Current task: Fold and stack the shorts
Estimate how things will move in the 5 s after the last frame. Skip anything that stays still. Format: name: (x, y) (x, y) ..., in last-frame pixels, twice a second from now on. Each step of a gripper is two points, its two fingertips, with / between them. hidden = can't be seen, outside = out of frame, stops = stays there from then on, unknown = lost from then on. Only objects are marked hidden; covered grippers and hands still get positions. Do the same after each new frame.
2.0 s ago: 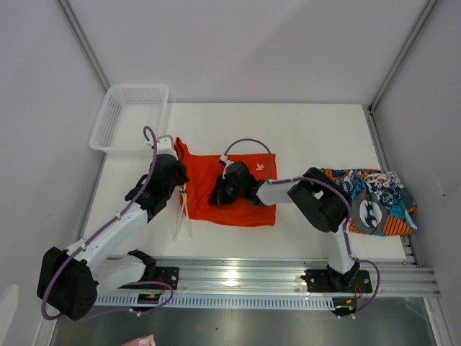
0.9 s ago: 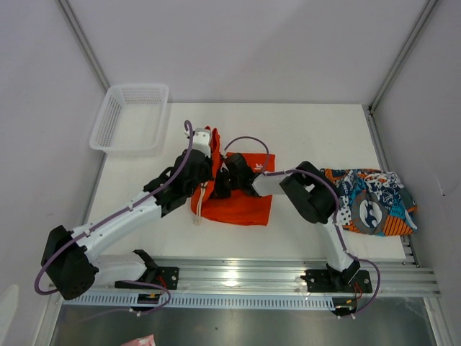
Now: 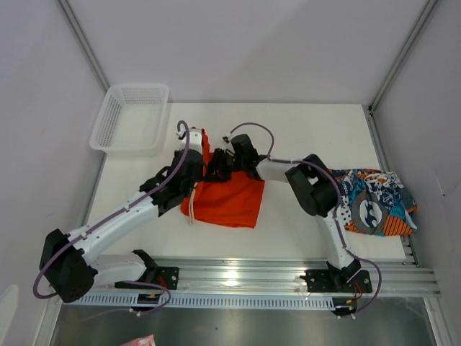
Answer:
orange shorts: (224, 188) (225, 188) (228, 187) (231, 187) (234, 187) stops
robot's left gripper: (195, 161)/(198, 162) (199, 158)/(202, 159) (222, 165)/(225, 166) (235, 168)/(238, 170) (241, 174)/(243, 176) (242, 175)/(245, 176) (244, 176)/(247, 178) (244, 174)/(247, 176) (244, 174)/(247, 176) (248, 169)/(251, 170) (242, 178)/(264, 188)
robot's right gripper: (199, 178)/(204, 181) (235, 172)/(240, 174) (263, 185)/(269, 186) (262, 187)/(268, 189) (261, 183)/(269, 186) (268, 184)/(276, 187) (267, 185)/(273, 186) (268, 180)/(274, 182) (268, 184)/(269, 184) (268, 185)/(268, 185) (271, 181)/(274, 182)

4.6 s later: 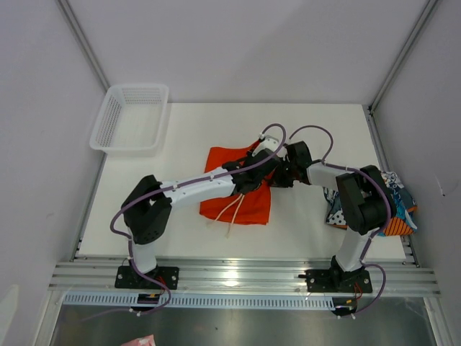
orange shorts: (238, 185) (236, 186) (236, 186) (236, 186) (236, 186) (236, 185) (237, 178) (234, 179) (225, 193) (228, 192) (229, 191)
robot's left gripper: (248, 169)/(255, 172) (239, 176)/(262, 185) (203, 171)/(225, 170) (191, 177)/(212, 172) (189, 177)/(210, 171) (185, 178)/(206, 172) (183, 178)/(204, 171) (180, 176)/(201, 169) (180, 176)/(201, 170) (182, 180)/(203, 174) (192, 178)/(211, 173)
robot's right gripper: (268, 184)/(268, 184) (273, 180)/(277, 181) (261, 177)/(275, 185) (248, 193)/(266, 205) (235, 208)/(249, 227) (229, 201)/(238, 221) (232, 196)/(236, 206) (238, 201)/(238, 201) (251, 209)/(251, 209) (260, 196)/(264, 195) (259, 193)/(268, 194)

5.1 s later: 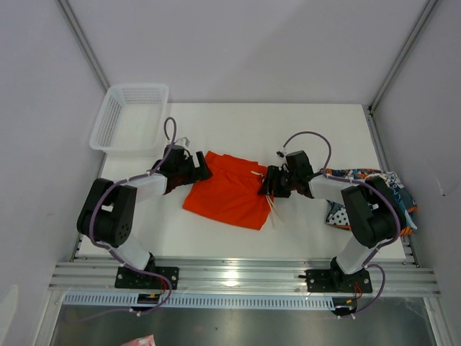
orange shorts: (229, 191) (232, 192) (236, 192) (253, 191) (284, 185) (325, 180) (353, 188) (367, 194) (367, 197) stops
robot's left gripper: (192, 179)/(211, 174) (195, 178)/(211, 173) (206, 182)/(209, 181) (223, 189)/(223, 189) (257, 181)/(257, 181) (296, 175)/(296, 175) (327, 181)/(327, 181) (346, 190)/(346, 190) (334, 192)/(356, 193) (304, 181)/(324, 179) (279, 170)/(299, 167)
robot's right gripper: (259, 193)/(268, 195) (257, 196)/(264, 198) (262, 197)/(264, 198) (280, 191)/(280, 191) (306, 174)/(306, 174) (347, 168)/(347, 168) (389, 180)/(389, 180) (402, 184)/(402, 184) (399, 178)/(407, 190) (385, 156)/(395, 172) (336, 157)/(339, 170)

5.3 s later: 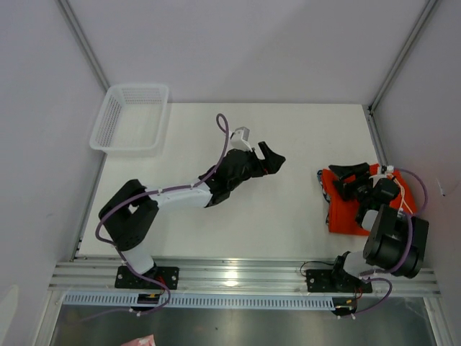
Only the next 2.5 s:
robot's left gripper: (265, 161)/(284, 158) (251, 162)/(271, 159) (222, 162)/(244, 159) (181, 181)/(206, 180) (168, 195)/(191, 194) (168, 198)/(191, 196)
robot's right gripper: (331, 165)/(334, 179) (327, 168)/(328, 181) (312, 141)/(328, 149) (271, 178)/(293, 174) (271, 193)/(292, 188) (271, 191)/(293, 186)

